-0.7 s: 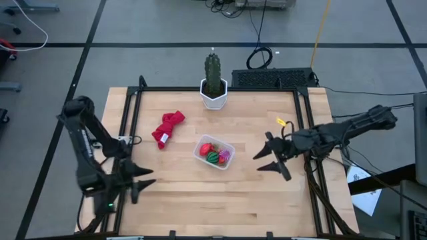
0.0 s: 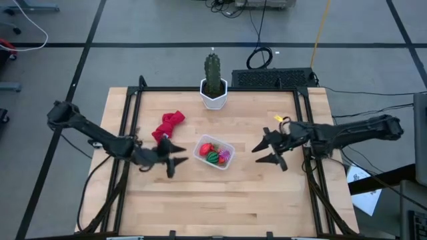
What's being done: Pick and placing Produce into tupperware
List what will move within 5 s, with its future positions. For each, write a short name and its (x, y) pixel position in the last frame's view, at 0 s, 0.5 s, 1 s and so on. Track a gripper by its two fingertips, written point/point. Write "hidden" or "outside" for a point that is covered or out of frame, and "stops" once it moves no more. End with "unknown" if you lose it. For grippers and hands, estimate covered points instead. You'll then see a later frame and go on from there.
robot's left gripper: (187, 151)/(189, 160) (165, 133)/(166, 141) (168, 137)/(168, 144) (169, 137)/(169, 145) (166, 136)/(167, 145) (165, 135)/(166, 143) (167, 137)/(169, 143) (165, 130)/(169, 135) (164, 129)/(169, 134) (170, 139)/(173, 146) (170, 139)/(173, 146)
robot's right gripper: (255, 161)/(252, 152) (278, 152)/(273, 142) (273, 146)/(269, 136) (278, 154)/(273, 144) (283, 155)/(277, 145) (282, 155)/(276, 146) (276, 158)/(270, 149) (270, 159)/(266, 150) (267, 152)/(264, 142) stops

